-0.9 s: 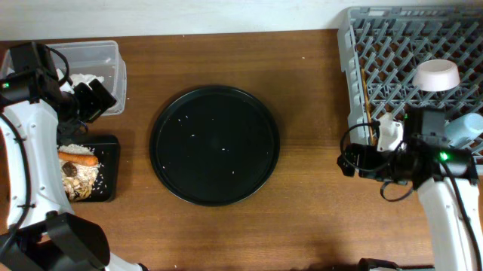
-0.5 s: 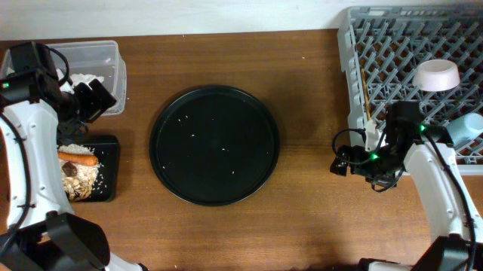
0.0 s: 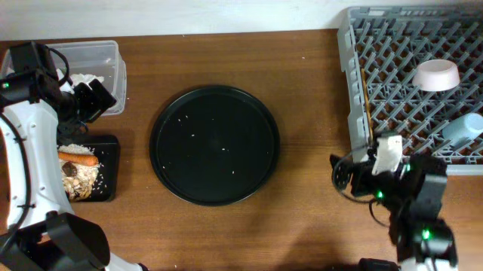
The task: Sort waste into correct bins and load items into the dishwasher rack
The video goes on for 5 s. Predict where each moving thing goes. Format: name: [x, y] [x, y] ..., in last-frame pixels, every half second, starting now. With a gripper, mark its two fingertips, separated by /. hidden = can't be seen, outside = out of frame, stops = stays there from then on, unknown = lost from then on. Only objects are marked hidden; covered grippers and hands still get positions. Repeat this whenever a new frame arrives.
left gripper: [97, 81]/[115, 102] [97, 81]/[115, 102] [97, 81]/[115, 102] [97, 81]/[115, 102] [97, 81]/[115, 102] [97, 82]/[115, 104] [98, 85]/[115, 106] [111, 109]/[126, 131] [136, 119]/[151, 143] [131, 159]/[162, 177] [122, 169]/[166, 177]
right gripper: [332, 157]/[364, 148] [321, 172]/[363, 154] [331, 167]/[374, 151] [337, 165]/[381, 157] [340, 164]/[385, 160] stops

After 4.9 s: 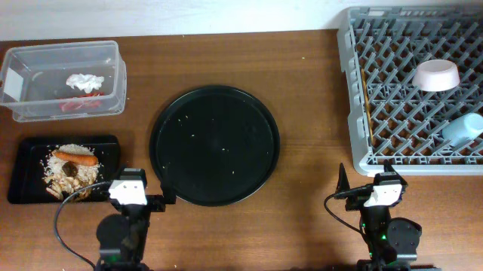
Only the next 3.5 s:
left gripper: [122, 168]/[166, 178] [121, 175]/[165, 176] [114, 181]/[158, 175] [111, 181]/[155, 174] stops

